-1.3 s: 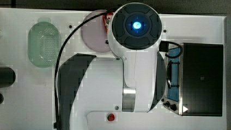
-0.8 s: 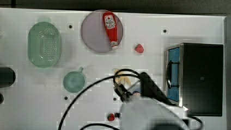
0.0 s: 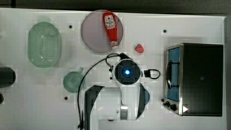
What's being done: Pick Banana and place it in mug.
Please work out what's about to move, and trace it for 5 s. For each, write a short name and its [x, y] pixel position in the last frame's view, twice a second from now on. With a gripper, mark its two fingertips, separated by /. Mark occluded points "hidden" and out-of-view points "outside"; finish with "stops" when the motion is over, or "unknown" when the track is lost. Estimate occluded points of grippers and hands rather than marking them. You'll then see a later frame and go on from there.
peeled yellow banana: hidden hidden hidden hidden hidden hidden [126, 69] hidden [61, 82] hidden hidden
robot gripper: [117, 73]/[135, 73] [117, 75]/[133, 74] [117, 77]/[131, 75] [118, 77]/[127, 76] [119, 77]/[125, 75] [121, 74]/[128, 72] [115, 72]/[125, 70] [85, 77]/[95, 76] [65, 81]/[74, 80] [65, 82]/[72, 82] [69, 79]/[80, 81]

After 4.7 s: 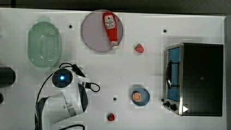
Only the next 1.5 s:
robot gripper: [72, 80]/[78, 82] [67, 78]/[82, 81] [103, 81]/[124, 83] [154, 85]/[180, 88]

